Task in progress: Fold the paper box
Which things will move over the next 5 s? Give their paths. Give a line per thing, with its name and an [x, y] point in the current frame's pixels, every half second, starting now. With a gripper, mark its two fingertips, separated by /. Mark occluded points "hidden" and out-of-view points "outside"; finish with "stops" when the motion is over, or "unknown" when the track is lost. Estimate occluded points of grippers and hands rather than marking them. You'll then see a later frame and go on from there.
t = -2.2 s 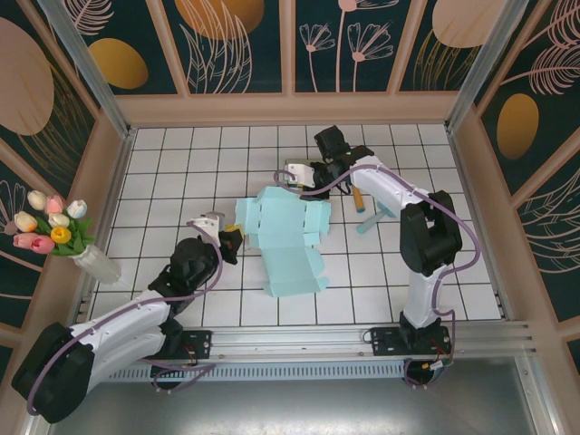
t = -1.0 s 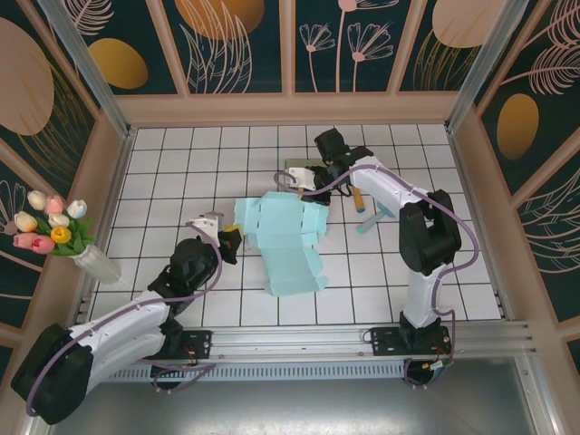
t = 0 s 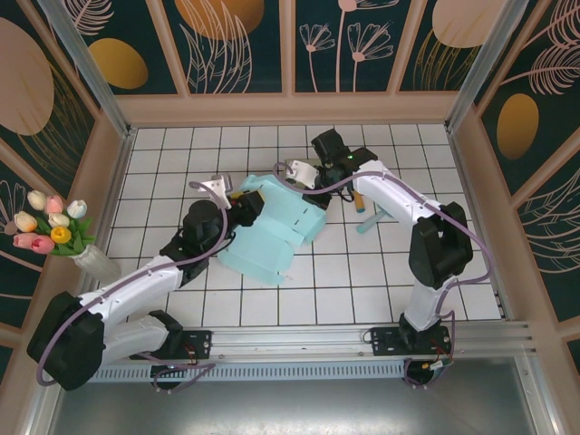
robot's left gripper: [250, 193]/[260, 192] [249, 179]/[265, 179] [246, 179]/[263, 178] [253, 189]/[269, 186] [255, 189]/[269, 186] [260, 199]/[274, 196] [258, 199]/[274, 195] [256, 180]/[274, 179] [273, 181]/[289, 184] [237, 200]/[257, 201] [234, 209]/[256, 208]

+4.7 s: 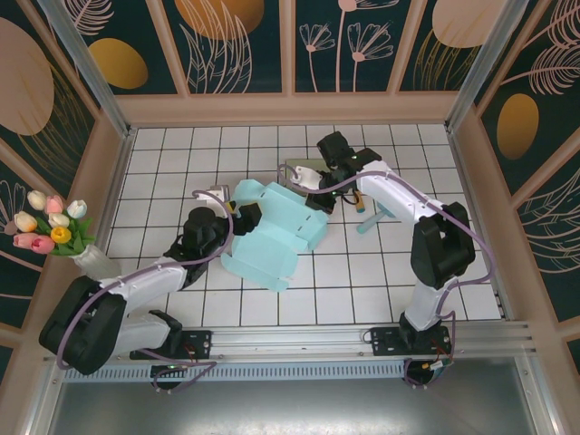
light blue paper box: [273, 233] [271, 235] [275, 237] [287, 240] [304, 242] [304, 237] [308, 237] stops
robot's left gripper: [235, 203]/[257, 203] [242, 211]/[261, 210] [253, 215]/[269, 213] [229, 207]/[247, 203] [222, 221]/[239, 219] [226, 226]/[241, 225] [235, 228]/[248, 227] [248, 230]/[259, 231] [251, 232]/[263, 235] [258, 230]/[269, 233] [264, 232]/[274, 235]

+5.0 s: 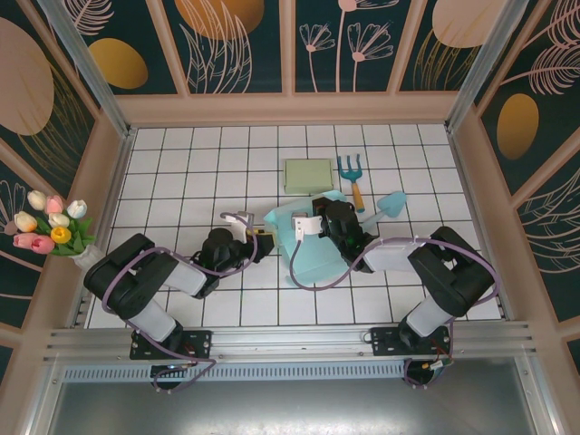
light blue paper box: [310, 237] [310, 237] [310, 237] [311, 237] [311, 237] [310, 237] [309, 237] [304, 236] [299, 235] stops
robot's left gripper: [264, 232]/[274, 235] [264, 227]/[273, 229] [267, 226]/[276, 228] [271, 229]/[280, 232] [270, 228]/[279, 230] [276, 226]/[285, 228] [271, 219]/[281, 219] [269, 213]/[274, 212] [264, 210]/[269, 210] [259, 213]/[270, 214] [262, 211]/[266, 210]

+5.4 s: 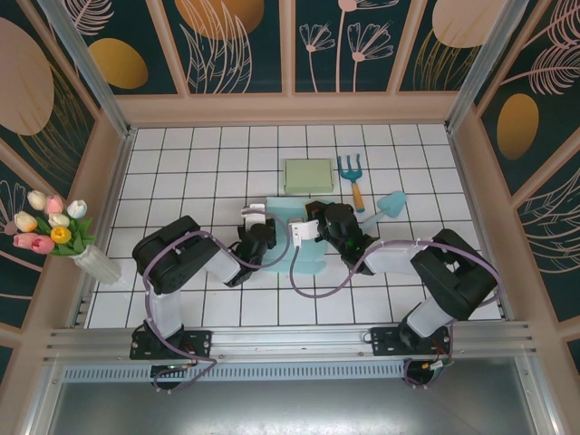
light blue paper box: [296, 235] [299, 234] [301, 234] [301, 233] [300, 231] [299, 229] [301, 229] [303, 228] [301, 228] [298, 225] [297, 223]
robot's left gripper: [256, 215]/[267, 215] [247, 216]/[264, 217] [254, 221]/[271, 223] [262, 211]/[278, 213] [265, 208]/[268, 208] [255, 213]/[271, 214] [259, 208]/[274, 209] [270, 206]/[272, 207] [270, 206]/[271, 206] [266, 204]/[267, 205] [265, 204]/[267, 204]
robot's right gripper: [308, 206]/[308, 205] [311, 204]/[311, 203] [314, 203]/[314, 202] [314, 203]/[314, 202] [309, 202]/[309, 201] [311, 200]/[311, 199] [313, 199]/[313, 198] [313, 199]/[313, 198] [311, 202]/[312, 198] [310, 208]/[310, 201] [318, 195]/[324, 188]

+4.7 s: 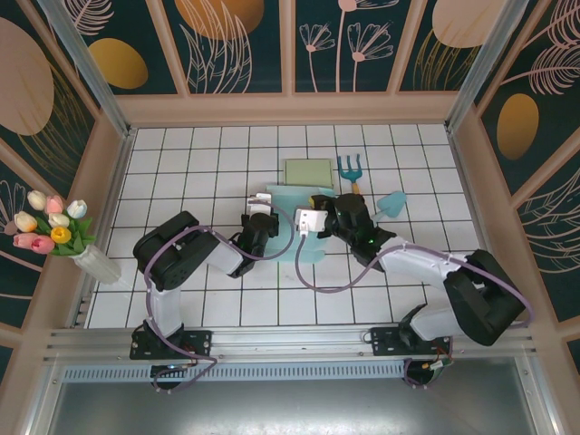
robot's right gripper: [309, 208]/[310, 200] [321, 183]/[338, 174] [328, 177]/[357, 182] [309, 187]/[335, 191] [301, 187]/[325, 191] [294, 188]/[317, 193] [298, 189]/[322, 194] [300, 191]/[324, 197] [289, 192]/[309, 197] [303, 198]/[325, 205] [308, 200]/[328, 207]

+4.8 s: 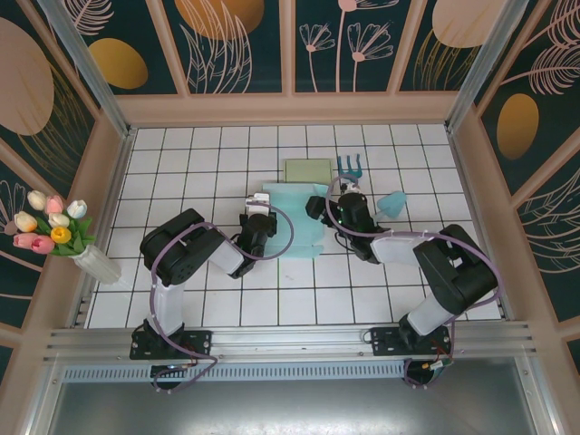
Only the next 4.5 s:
robot's right gripper: [312, 201]/[333, 209] [307, 206]/[329, 212] [300, 211]/[322, 215] [310, 201]/[330, 207] [298, 205]/[314, 208] [296, 206]/[313, 209] [313, 211]/[334, 211] [350, 202]/[373, 206] [331, 203]/[352, 202] [324, 204]/[345, 201]

